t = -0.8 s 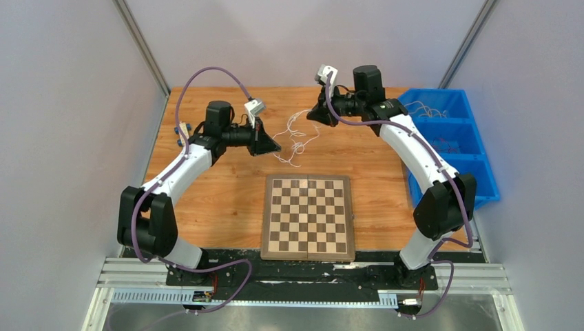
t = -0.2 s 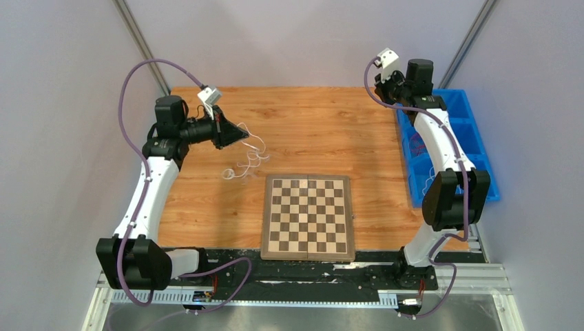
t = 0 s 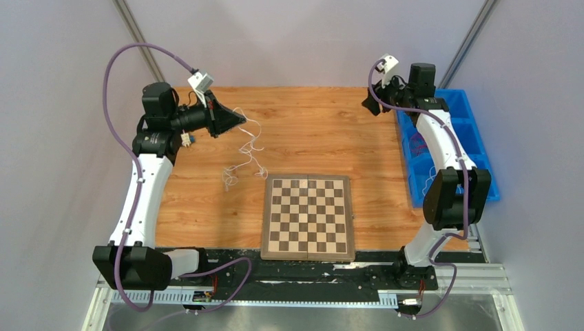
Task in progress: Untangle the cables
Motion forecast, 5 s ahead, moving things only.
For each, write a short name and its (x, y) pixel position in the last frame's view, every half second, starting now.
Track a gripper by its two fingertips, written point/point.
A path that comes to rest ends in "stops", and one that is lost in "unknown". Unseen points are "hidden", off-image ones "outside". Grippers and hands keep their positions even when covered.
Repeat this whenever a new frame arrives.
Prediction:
thin white cable: (248, 145) (260, 122) (268, 103) (260, 79) (241, 65) (219, 60) (225, 96) (233, 113) (234, 123) (248, 133) (263, 136)
thin white cable: (243, 170) (264, 156) (283, 159) (296, 159) (307, 159) (317, 161) (318, 163) (334, 165) (354, 143) (409, 144) (443, 172)
robot's left gripper: (246, 119)/(246, 119) (251, 92)/(251, 92) (252, 64)/(252, 64) (223, 14)/(223, 14) outside (189, 15)/(189, 15) (211, 64)/(211, 64) (213, 69)/(213, 69) (217, 84)/(217, 84) (235, 97)/(235, 97) (250, 104)/(250, 104)
robot's right gripper: (361, 103)/(371, 94) (273, 140)/(277, 113) (268, 137)/(269, 137) (293, 145)/(294, 143) (318, 159)/(319, 158) (334, 143)/(335, 141) (302, 161)/(311, 142) (315, 162)/(316, 158) (349, 133)/(350, 133) (400, 111)/(401, 111) (430, 157)/(448, 144)

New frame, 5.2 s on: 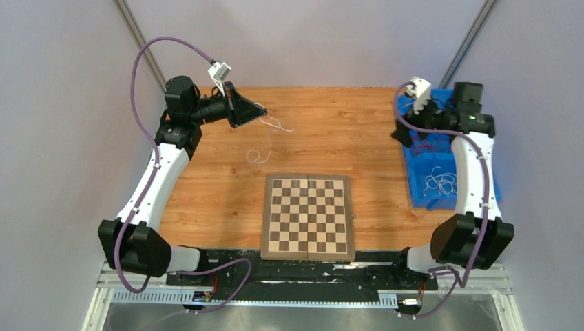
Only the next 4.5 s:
thin white cable: (266, 137) (274, 140) (283, 140) (313, 134) (365, 129) (436, 140) (457, 170) (446, 183) (446, 183) hidden
robot's left gripper: (266, 110)/(266, 110) (279, 98)/(279, 98) (271, 106)/(271, 106) (299, 128)/(301, 131) (284, 124)/(297, 137) (284, 129)/(296, 141) (280, 133)/(293, 143) (273, 132)/(287, 142) (240, 120)/(255, 120) (200, 141)/(223, 142)
robot's right gripper: (391, 135)/(408, 116) (289, 140)/(295, 112) (288, 118)/(289, 117) (310, 104)/(311, 103) (389, 105)/(389, 105) (454, 117)/(455, 117) (467, 139)/(468, 139) (451, 162)/(467, 150) (390, 133)/(410, 115) (324, 143)/(342, 130)

